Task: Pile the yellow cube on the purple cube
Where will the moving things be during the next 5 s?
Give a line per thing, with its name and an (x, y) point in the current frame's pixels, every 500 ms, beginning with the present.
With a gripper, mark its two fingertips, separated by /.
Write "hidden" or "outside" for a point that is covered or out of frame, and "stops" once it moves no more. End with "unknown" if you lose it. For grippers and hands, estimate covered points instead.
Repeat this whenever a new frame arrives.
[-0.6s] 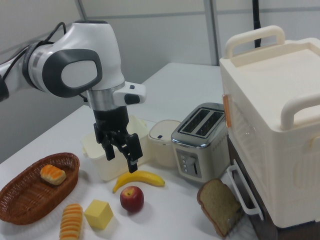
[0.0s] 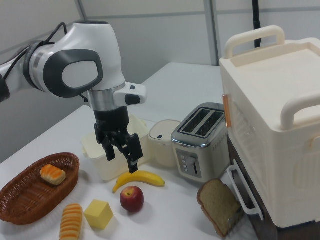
yellow cube: (98, 215) (98, 215) (98, 214) (95, 214) (93, 213) (114, 218) (142, 224) (170, 229) hidden hidden hidden
gripper: (134, 171)/(113, 160) (138, 172)/(117, 161) (116, 166)/(95, 158) (101, 192)/(80, 187) (107, 215)/(86, 211) (106, 214)/(89, 211) (109, 182)/(95, 178) (178, 225)/(160, 216) outside outside outside

